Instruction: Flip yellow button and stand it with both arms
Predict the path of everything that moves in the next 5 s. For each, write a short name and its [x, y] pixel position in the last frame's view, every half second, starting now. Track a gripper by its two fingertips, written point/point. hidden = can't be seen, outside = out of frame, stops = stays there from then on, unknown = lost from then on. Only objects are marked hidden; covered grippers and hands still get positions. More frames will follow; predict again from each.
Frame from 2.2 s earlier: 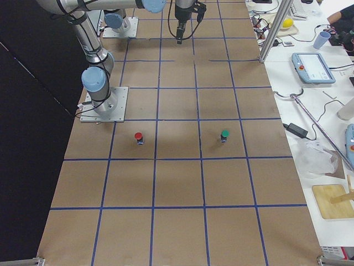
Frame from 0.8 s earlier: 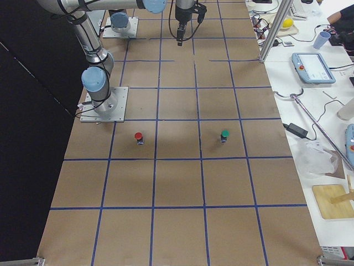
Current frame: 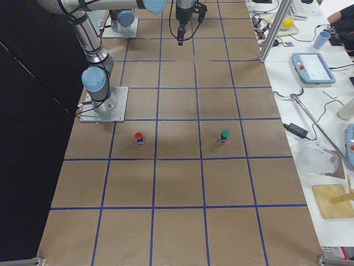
robot's left gripper: outside/[188, 2] [189, 2]/[185, 7] [186, 6]/[183, 11] [186, 7]/[184, 11] [188, 7]/[186, 11] [189, 9]/[187, 12] [189, 8]/[188, 11] [190, 7]/[189, 9] [190, 10]/[189, 10] [189, 7]/[189, 4] [191, 0]/outside
robot's right gripper: [184, 34]/[180, 45] [184, 34]/[180, 45] [184, 34]/[180, 45] [184, 34]/[180, 45] [184, 35]/[180, 46] [184, 35]/[181, 46] [186, 36]/[180, 46] [188, 35]/[180, 45] [192, 23]/[181, 35] [195, 16]/[182, 27] [198, 5]/[183, 15]

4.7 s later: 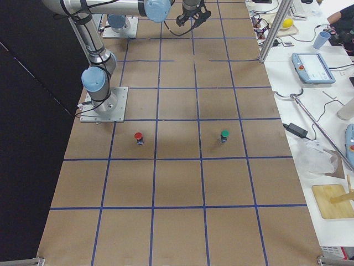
robot's left gripper: [190, 3]/outside outside outside outside outside outside outside outside outside [191, 0]/outside [189, 5]/[191, 3]
robot's right gripper: [197, 11]/[183, 21] [197, 1]/[182, 11] outside/[183, 8] outside/[183, 3] outside outside outside outside outside [205, 5]/[199, 9] [204, 30]/[198, 35]

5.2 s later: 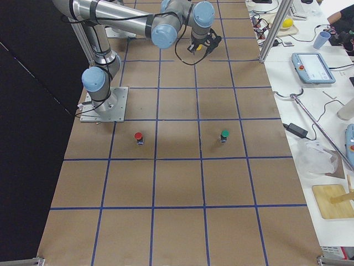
yellow push button: [197, 49] [194, 70] [190, 91] [187, 112] [187, 123] [188, 134] [186, 135] stops
robot's left gripper: [188, 4]/[190, 4] outside/[186, 2] outside stops
robot's right gripper: [200, 41]/[195, 47] [188, 75]/[184, 80] [187, 103]/[182, 107] [190, 120]/[185, 123] [190, 133]/[185, 135] [190, 134]/[184, 137] [189, 135]/[183, 138] [192, 133]/[181, 137] [192, 123]/[180, 130] [196, 96]/[186, 105] [192, 53]/[186, 64]

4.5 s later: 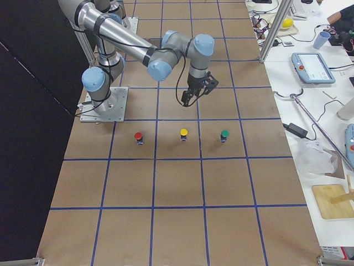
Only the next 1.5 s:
robot's right gripper: [196, 98]/[185, 107] [193, 56]/[186, 66] [182, 39]/[177, 50] [179, 38]/[174, 48]

